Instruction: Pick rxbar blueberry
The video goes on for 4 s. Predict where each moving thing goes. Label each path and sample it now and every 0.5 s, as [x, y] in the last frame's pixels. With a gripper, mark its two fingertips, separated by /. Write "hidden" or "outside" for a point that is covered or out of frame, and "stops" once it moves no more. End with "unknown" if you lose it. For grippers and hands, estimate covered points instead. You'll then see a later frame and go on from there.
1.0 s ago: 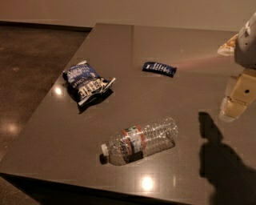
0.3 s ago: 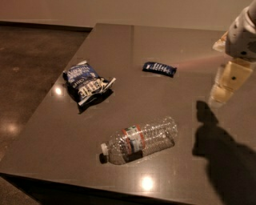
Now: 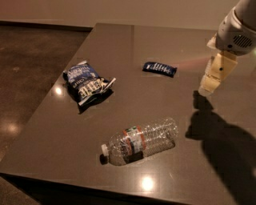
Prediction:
blue RXBAR snack bar: [160, 69] [160, 69] [160, 69] [160, 69] [160, 69] [160, 69] [161, 66] [162, 61] [164, 56]
robot gripper: [203, 94]/[208, 45] [189, 82]/[200, 43] [178, 75]/[192, 46] [170, 76]/[183, 51] [163, 78]/[174, 57] [161, 76]/[168, 62] [162, 70]/[167, 61] [165, 63]/[168, 56] [167, 56]/[170, 51]

